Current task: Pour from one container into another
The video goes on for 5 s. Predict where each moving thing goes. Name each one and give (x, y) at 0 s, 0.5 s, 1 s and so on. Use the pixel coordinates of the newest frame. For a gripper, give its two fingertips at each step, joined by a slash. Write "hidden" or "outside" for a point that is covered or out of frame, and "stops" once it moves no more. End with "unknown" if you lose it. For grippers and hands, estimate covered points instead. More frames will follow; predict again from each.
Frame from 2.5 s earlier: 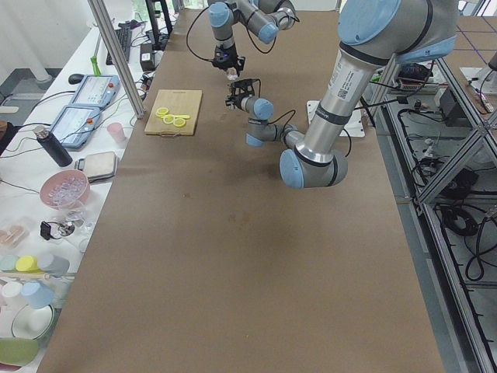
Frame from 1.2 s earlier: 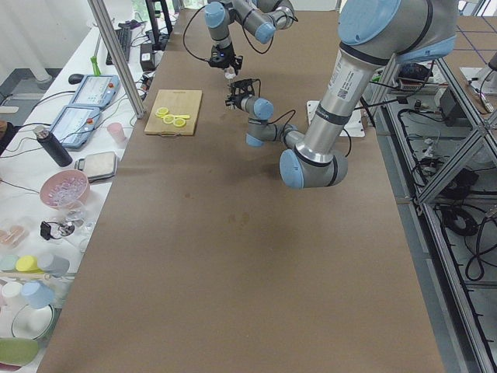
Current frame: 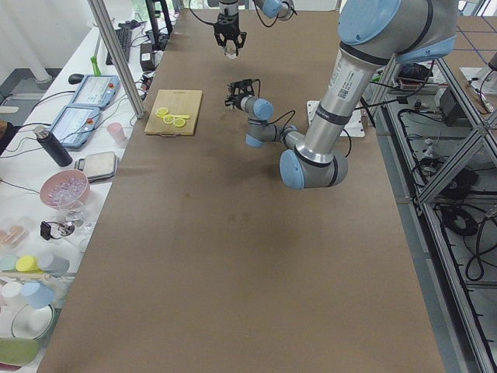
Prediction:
steel jigger: (231, 96) (231, 96) (227, 96) (222, 98) (215, 100) (203, 108) (199, 119) (198, 130) (198, 141) (201, 149) (203, 162)
robot's left gripper: (228, 98)/(232, 97) (228, 97)/(232, 96) (226, 98)/(230, 97) (222, 98)/(226, 98) (211, 100)/(215, 100) (196, 110)/(200, 109) (197, 123)/(201, 121) (196, 131)/(200, 130) (192, 145)/(195, 143) (196, 154)/(198, 151) (199, 169)/(199, 165)
robot's right gripper: (237, 58)/(227, 57) (237, 52)/(227, 51) (231, 51)/(222, 49) (231, 53)/(222, 50) (233, 54)/(225, 51) (233, 56)/(225, 53) (233, 52)/(225, 50) (232, 52)/(224, 50) (234, 56)/(227, 53) (237, 62)/(229, 59) (234, 68)/(226, 66)

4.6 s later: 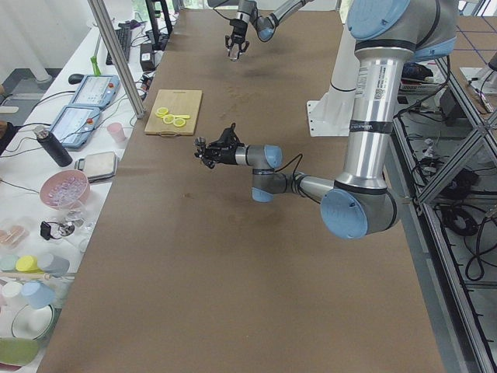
small clear glass cup: (235, 54) (232, 60) (230, 67) (231, 71) (233, 73) stops
steel jigger: (201, 151) (203, 164) (205, 177) (212, 180) (221, 181) (226, 182) stops
robot's left gripper: (197, 156)/(199, 153) (198, 171)/(199, 167) (197, 183)/(197, 178) (205, 186)/(205, 182) (214, 187)/(214, 183) (219, 186)/(219, 182) (221, 186)/(221, 183) (222, 189)/(221, 183) (223, 191)/(223, 181) (229, 189)/(229, 173) (240, 182)/(240, 165)
robot's right gripper: (237, 62)/(229, 60) (234, 69)/(226, 67) (232, 75)/(224, 73) (235, 79)/(227, 78) (237, 80)/(229, 79) (237, 80)/(229, 79) (241, 79)/(227, 77) (241, 78)/(227, 76) (240, 76)/(226, 74) (239, 72)/(224, 71) (233, 67)/(219, 65)

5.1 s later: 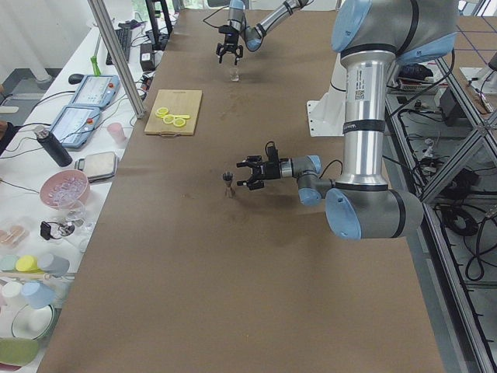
robot's left gripper: (243, 180)/(243, 163) (245, 166)/(246, 149) (233, 146)/(238, 133) (194, 138)/(205, 128) (157, 161)/(169, 148) (162, 189)/(170, 170) (183, 231)/(189, 208) (203, 274)/(210, 247) (217, 279)/(222, 251) (224, 285)/(231, 257) (233, 293)/(239, 264)
robot's right gripper: (230, 66)/(217, 64) (217, 64)/(206, 61) (208, 57)/(200, 52) (209, 43)/(205, 36) (216, 33)/(215, 26) (230, 17)/(231, 10) (251, 9)/(254, 2) (255, 8)/(257, 1) stops

